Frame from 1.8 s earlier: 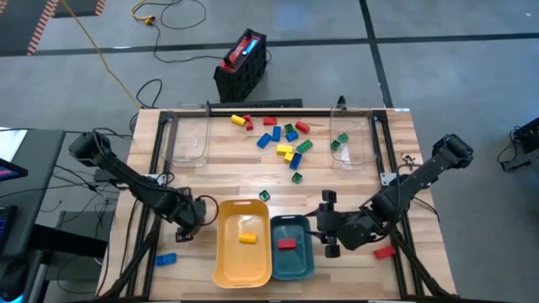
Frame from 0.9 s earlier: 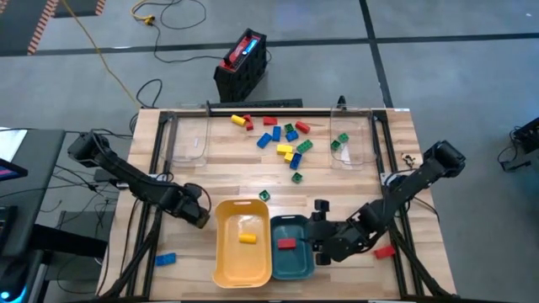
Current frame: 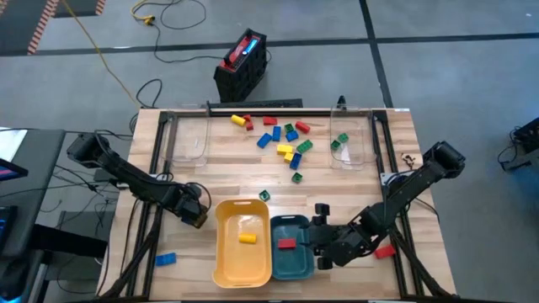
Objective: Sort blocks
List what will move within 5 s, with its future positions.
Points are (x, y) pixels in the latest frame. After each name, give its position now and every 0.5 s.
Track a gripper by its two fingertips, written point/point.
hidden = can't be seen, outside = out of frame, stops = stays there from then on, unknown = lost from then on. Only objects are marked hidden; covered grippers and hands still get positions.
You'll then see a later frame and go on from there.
blue block: (189, 219) hidden hidden hidden hidden hidden (192, 140) stops
robot's left gripper: (183, 210)/(193, 218) (184, 214)/(188, 219) (183, 180)/(189, 186) (187, 146)/(192, 152) (183, 122)/(190, 125) (190, 129)/(196, 133) (192, 137)/(197, 139) (189, 132)/(199, 136) (188, 140)/(196, 150) (195, 181)/(197, 195) (178, 224)/(177, 239)

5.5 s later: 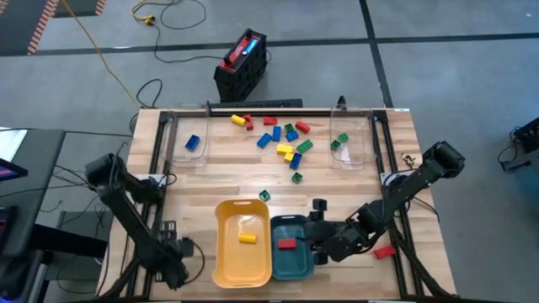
blue block: hidden hidden hidden hidden hidden hidden (183, 158) hidden (185, 136) hidden hidden
robot's left gripper: (167, 242)/(166, 257) (166, 248)/(168, 263) (167, 248)/(169, 262) (167, 251)/(169, 265) (167, 255)/(168, 263) (180, 216)/(183, 223) (178, 153)/(185, 158) (185, 128)/(191, 132) (185, 127)/(191, 131) (188, 131)/(196, 137) (194, 119)/(203, 128)
robot's right gripper: (295, 236)/(296, 222) (294, 235)/(294, 221) (295, 241)/(295, 227) (295, 240)/(295, 228) (295, 240)/(295, 228) (295, 240)/(295, 228) (290, 243)/(290, 231) (286, 249)/(285, 237) (284, 250)/(284, 238) (283, 249)/(283, 236) (289, 237)/(290, 225)

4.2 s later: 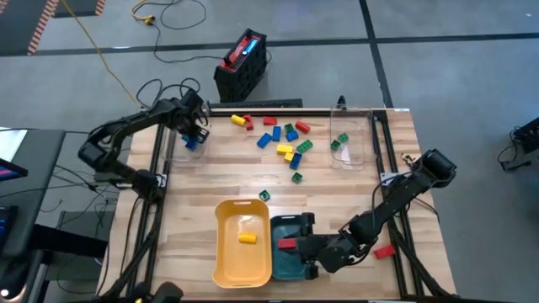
robot's left gripper: (189, 130)/(194, 134) (186, 127)/(197, 134) (201, 126)/(209, 137) (220, 152)/(225, 166) (222, 157)/(226, 170) stops
robot's right gripper: (284, 250)/(284, 238) (282, 246)/(282, 233) (288, 226)/(290, 213) (288, 192)/(290, 181) (292, 185)/(294, 173) (289, 183)/(295, 170) (290, 180)/(297, 168) (292, 181)/(299, 170) (288, 185)/(295, 174) (295, 179)/(298, 175) (333, 148)/(337, 144)

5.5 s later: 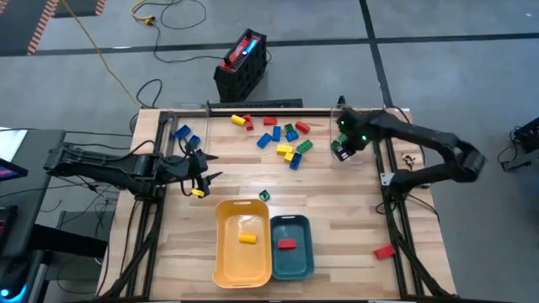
red block: (384, 252) (384, 252) (384, 252) hidden hidden hidden hidden hidden (339, 233) (302, 236) (288, 236)
robot's right gripper: (346, 150)/(350, 147) (342, 144)/(347, 140) (339, 140)/(347, 133) (341, 205)/(342, 193) (358, 247)/(359, 237) (383, 264)/(381, 245) (383, 263)/(379, 245) (382, 260)/(380, 250) (352, 240)/(351, 233) (293, 243)/(293, 236) (285, 235)/(285, 228)

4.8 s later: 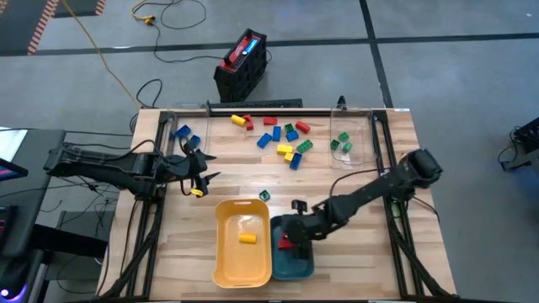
robot's left gripper: (217, 158)/(221, 172) (217, 158)/(221, 172) (217, 158)/(221, 172) (224, 141)/(229, 154) (247, 135)/(250, 146) (261, 134)/(264, 144) (264, 128)/(268, 137) (260, 146)/(257, 157) (267, 171)/(258, 181) (251, 170)/(248, 184) (237, 136)/(242, 149)
robot's right gripper: (285, 238)/(285, 231) (286, 233)/(287, 226) (286, 232)/(286, 219) (298, 181)/(301, 167) (303, 166)/(308, 154) (310, 171)/(315, 158) (311, 173)/(316, 162) (311, 177)/(316, 165) (310, 176)/(315, 164) (300, 189)/(301, 175) (289, 162)/(291, 150)

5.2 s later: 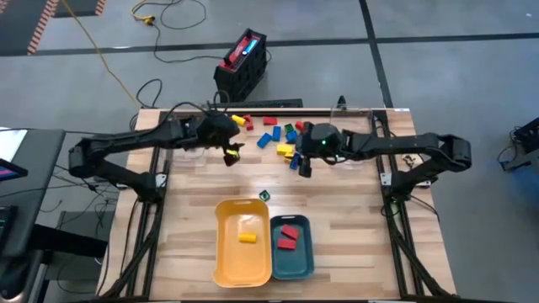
robot's left gripper: (240, 132)/(245, 145) (241, 146)/(247, 157) (230, 149)/(235, 160) (219, 122)/(228, 133) (226, 116)/(235, 123) (235, 120)/(241, 126) (255, 127)/(262, 134) (263, 135)/(271, 142) (256, 128)/(261, 139) (249, 117)/(251, 126) (233, 102)/(234, 110)
robot's right gripper: (284, 157)/(286, 144) (285, 144)/(288, 131) (285, 148)/(292, 140) (281, 111)/(288, 103) (278, 98)/(283, 89) (275, 96)/(282, 91) (287, 99)/(293, 92) (287, 102)/(292, 93) (287, 105)/(291, 95) stops

